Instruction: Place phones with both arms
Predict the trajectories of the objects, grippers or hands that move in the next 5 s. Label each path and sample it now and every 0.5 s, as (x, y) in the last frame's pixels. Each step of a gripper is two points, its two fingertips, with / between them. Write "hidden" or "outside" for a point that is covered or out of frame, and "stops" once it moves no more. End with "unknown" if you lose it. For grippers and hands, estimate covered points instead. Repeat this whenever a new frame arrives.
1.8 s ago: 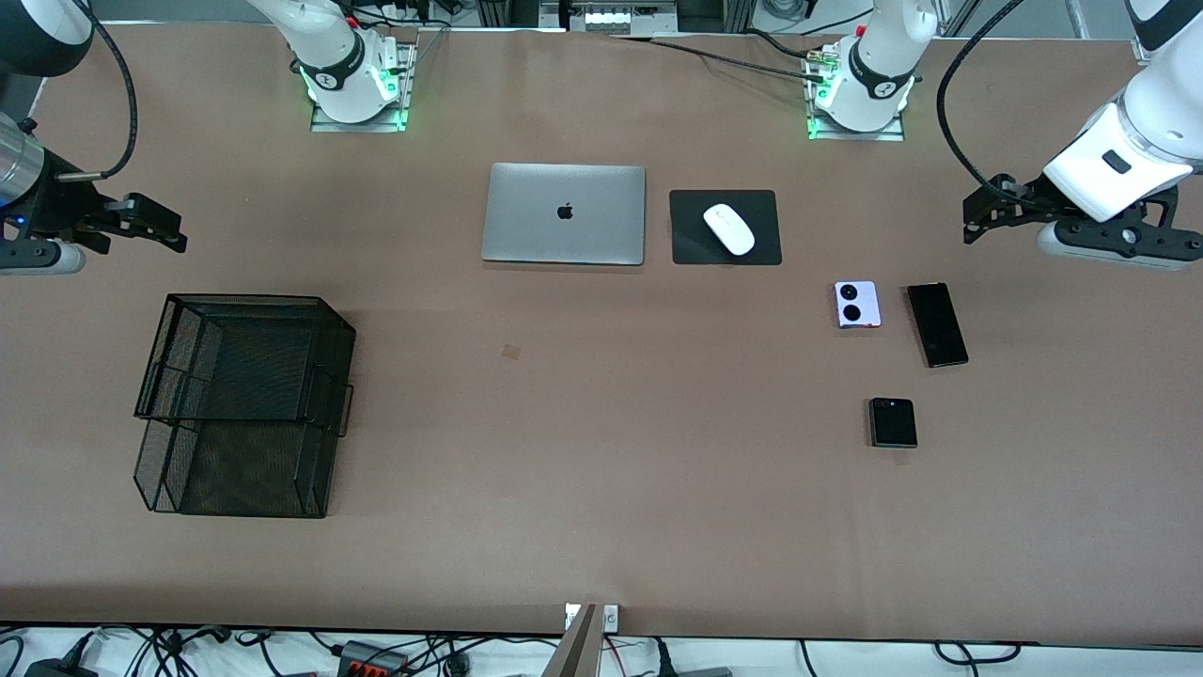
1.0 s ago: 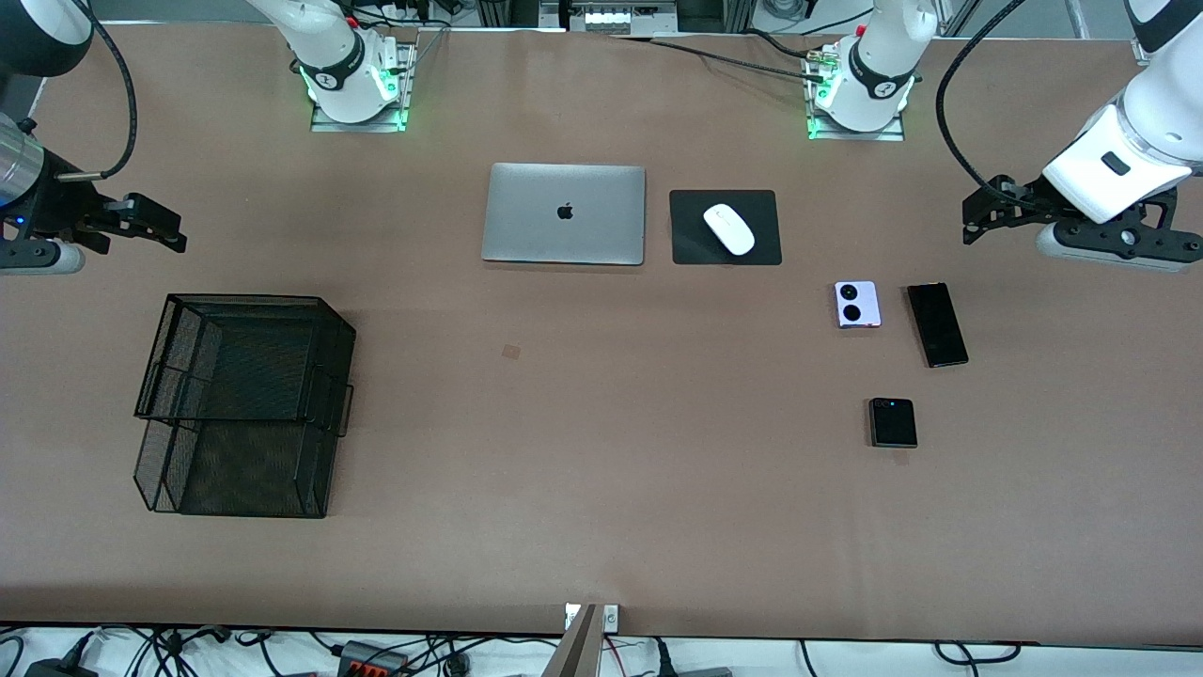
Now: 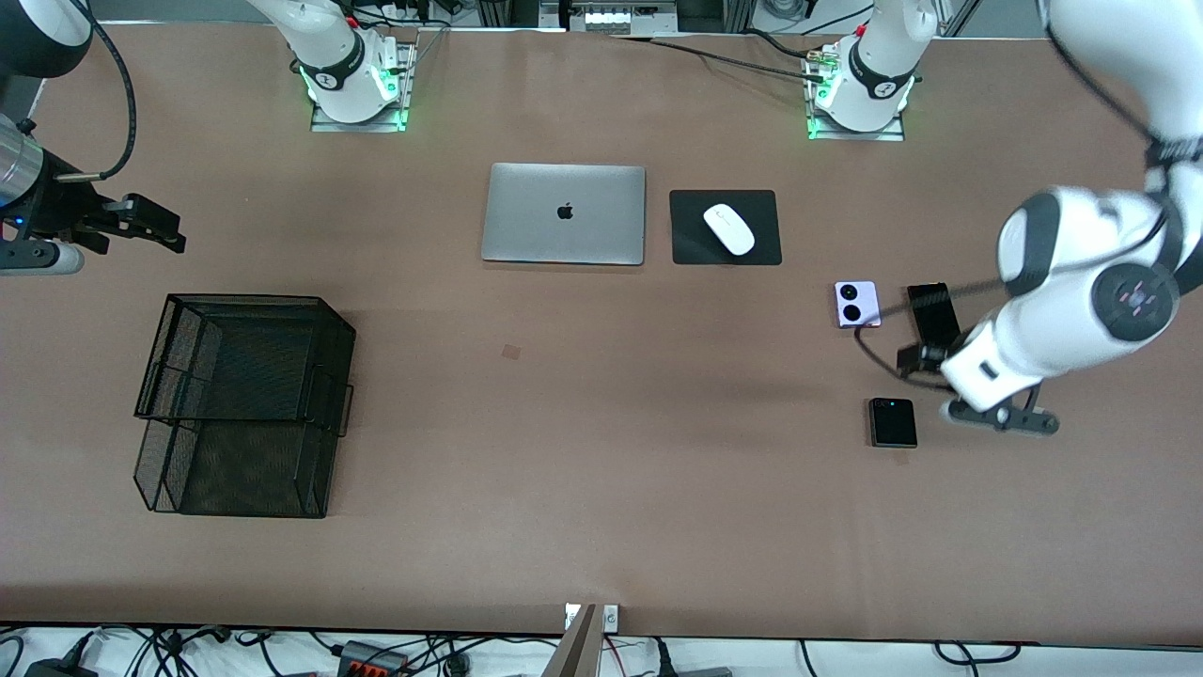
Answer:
small black folded phone: (893, 423) (893, 423) (893, 423) (893, 423) (892, 423) (883, 421) (792, 396) hidden (601, 361) stops
robot's left gripper: (906, 367)/(967, 376) (889, 423)/(941, 428) (877, 426)/(927, 431) (871, 423)/(920, 427) (869, 422)/(917, 426) (861, 425)/(901, 426) (768, 396)/(810, 403) (621, 368)/(661, 373) (578, 358)/(618, 362) (612, 349)/(664, 351) (819, 350)/(880, 353)
robot's right gripper: (109, 248)/(179, 247) (111, 249)/(181, 248) (111, 250)/(181, 250) (108, 250)/(179, 250) (106, 250)/(178, 250) (105, 250)/(177, 250) (107, 251)/(178, 250) (114, 256)/(184, 255) (123, 266)/(192, 265) (181, 281)/(248, 274) (298, 316)/(358, 300)

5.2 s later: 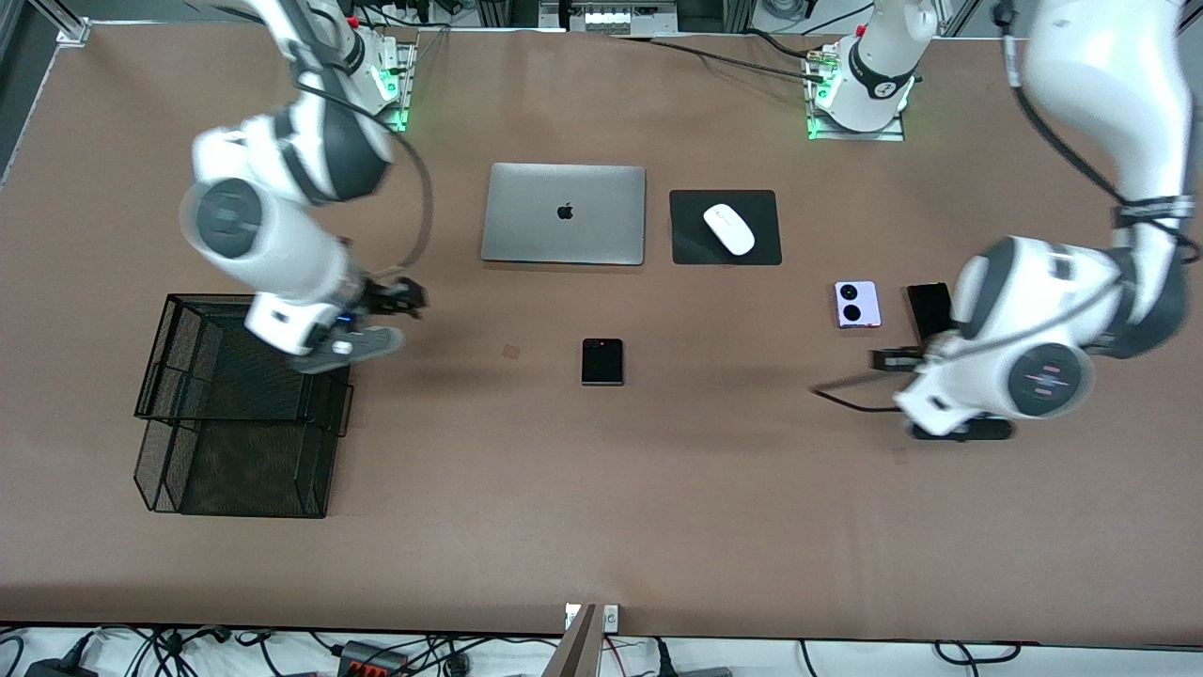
small black folded phone: (601, 361) (601, 361) (601, 361) (601, 361) (601, 362) (592, 367) (584, 372) (479, 375) (321, 358) (229, 342) (204, 347)
long black smartphone: (936, 323) (936, 323) (936, 323) (936, 323) (936, 324) (936, 327) (936, 330) (934, 345) (824, 355) (686, 362) (630, 364)
robot's left gripper: (882, 356)/(943, 354) (924, 346)/(979, 341) (921, 332)/(971, 328) (910, 323)/(958, 318) (911, 324)/(957, 320) (912, 322)/(956, 319) (913, 326)/(951, 323) (925, 336)/(971, 338) (796, 352)/(842, 358) (649, 359)/(691, 362) (607, 358)/(646, 359)
robot's right gripper: (355, 330)/(413, 314) (490, 338)/(544, 330) (550, 343)/(599, 340) (574, 348)/(622, 348) (581, 353)/(628, 354) (582, 360)/(622, 358) (572, 366)/(613, 365) (451, 377)/(499, 376) (302, 342)/(352, 341) (193, 322)/(242, 323) (182, 335)/(227, 336)

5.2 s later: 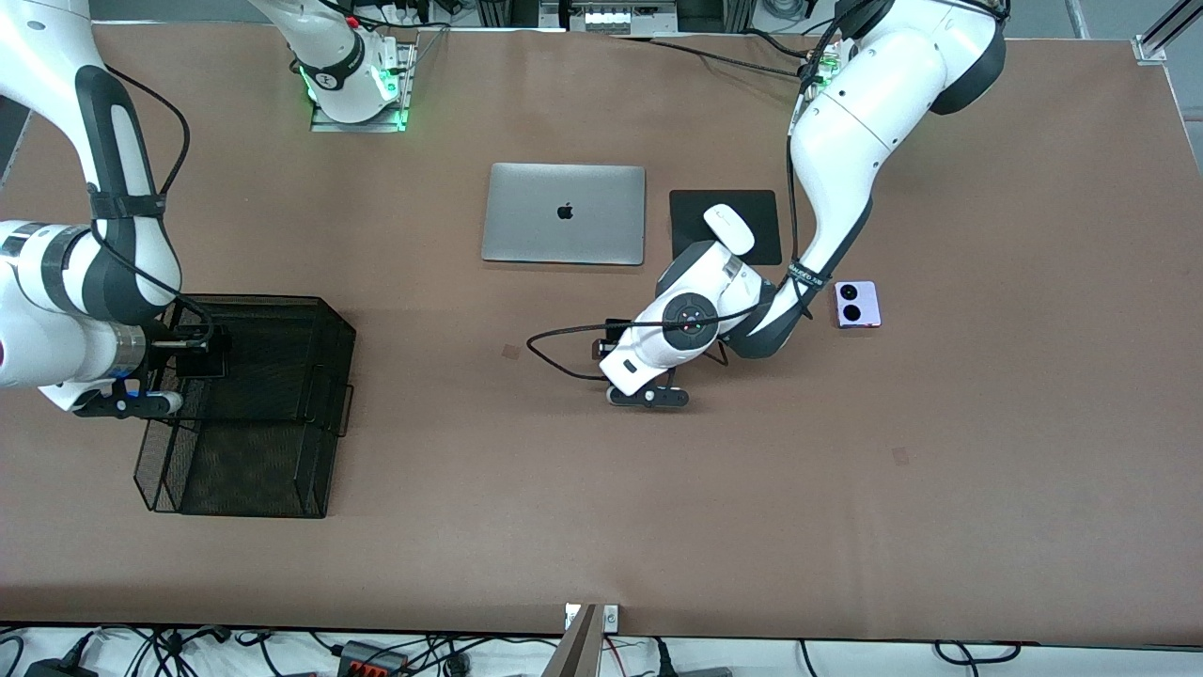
robot's left gripper: (603, 356)/(643, 358) (613, 356)/(663, 358) (758, 340)/(817, 342) (841, 328)/(898, 328) (855, 313)/(907, 313) (847, 312)/(896, 312) (839, 310)/(887, 309) (836, 307)/(884, 306) (830, 305)/(876, 305) (830, 306)/(871, 306) (849, 315)/(896, 315)
robot's right gripper: (180, 342)/(225, 342) (166, 347)/(226, 343) (283, 355)/(341, 342) (444, 362)/(498, 350) (560, 342)/(610, 339) (598, 336)/(645, 334) (600, 343)/(646, 339) (596, 355)/(644, 351) (597, 359)/(645, 355) (602, 362)/(641, 357) (591, 369)/(631, 365)

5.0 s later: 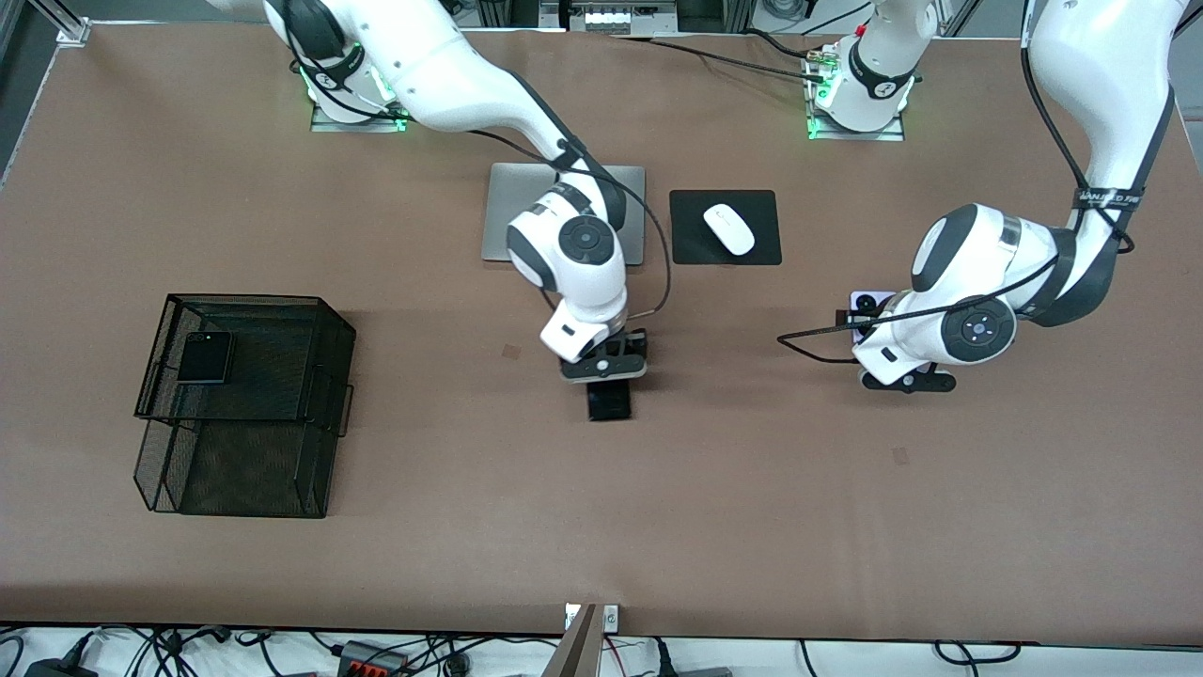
long black smartphone: (607, 376) (491, 379) (354, 356) (278, 335) (269, 348) (271, 360) stops
lilac folded phone: (872, 314) (806, 338) (675, 359) (615, 369) (588, 358) stops
robot's left gripper: (849, 317)/(896, 318) (798, 338)/(845, 342) (653, 359)/(696, 361) (583, 371)/(622, 372) (561, 355)/(601, 357) (575, 353)/(622, 356) (688, 351)/(747, 349) (834, 309)/(906, 313) (958, 274)/(1034, 283) (996, 250)/(1074, 257) (998, 249)/(1075, 255)
robot's right gripper: (586, 370)/(627, 366) (460, 372)/(509, 371) (327, 351)/(378, 349) (242, 319)/(294, 320) (238, 339)/(287, 342) (240, 360)/(288, 363) (225, 365)/(285, 368) (313, 362)/(372, 355) (457, 363)/(510, 356) (540, 346)/(590, 343) (560, 338)/(607, 338)

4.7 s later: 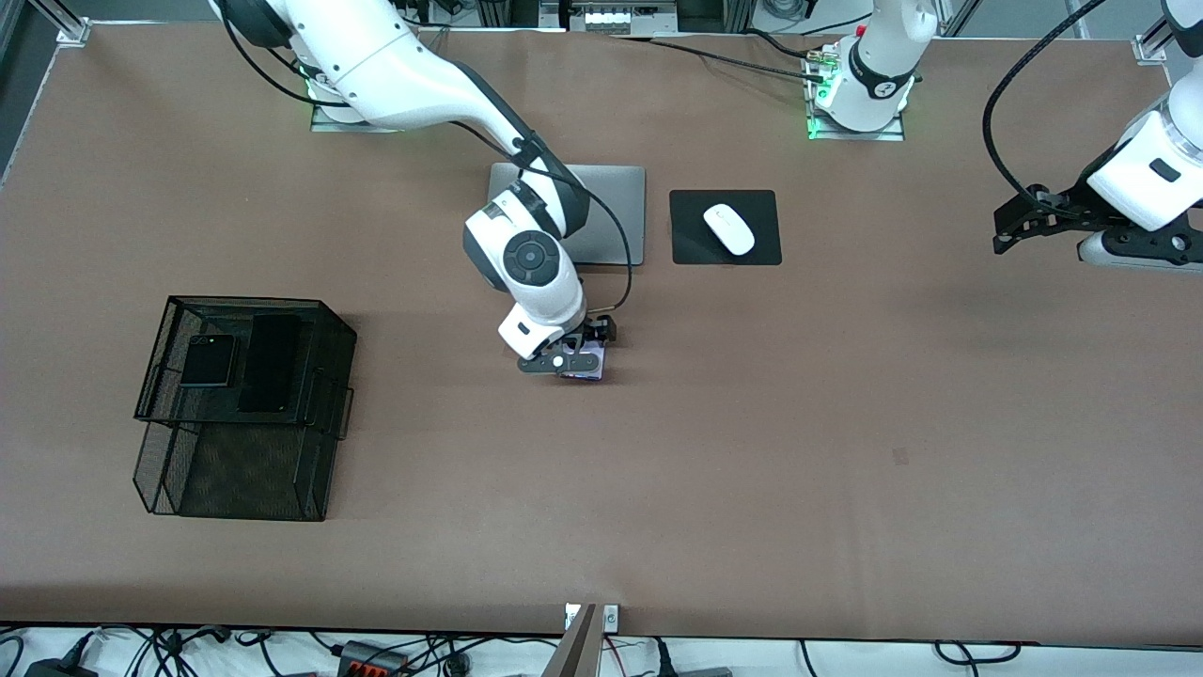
lilac folded phone: (583, 354) (584, 355) (585, 355) (585, 358) (579, 370) (492, 419) (324, 450) (282, 455) (246, 458) stops
robot's right gripper: (549, 344)/(598, 343) (562, 339)/(609, 339) (563, 348)/(610, 346) (564, 351)/(605, 348) (553, 363)/(597, 363) (465, 407)/(515, 411) (292, 430)/(348, 433) (216, 437)/(268, 441) (219, 445)/(268, 445) (213, 443)/(264, 443) (145, 459)/(211, 459)

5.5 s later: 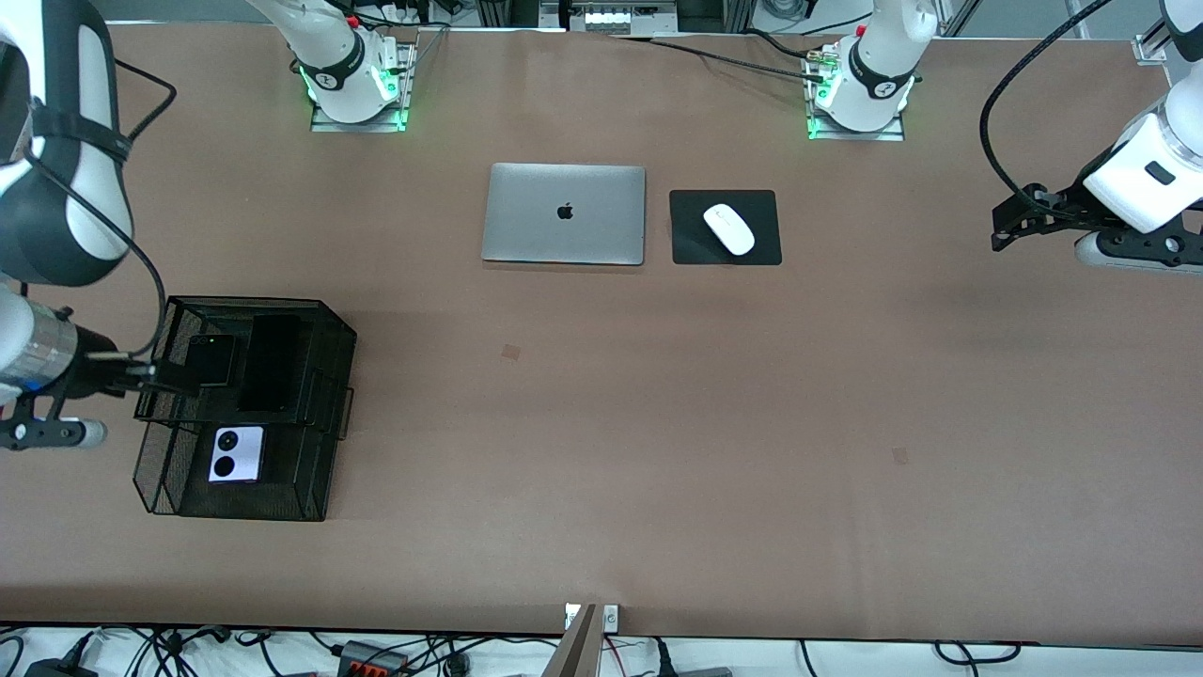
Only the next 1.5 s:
robot's right gripper: (127, 391)/(194, 392) (89, 328)/(161, 329) (99, 297)/(169, 298) (98, 280)/(168, 281)

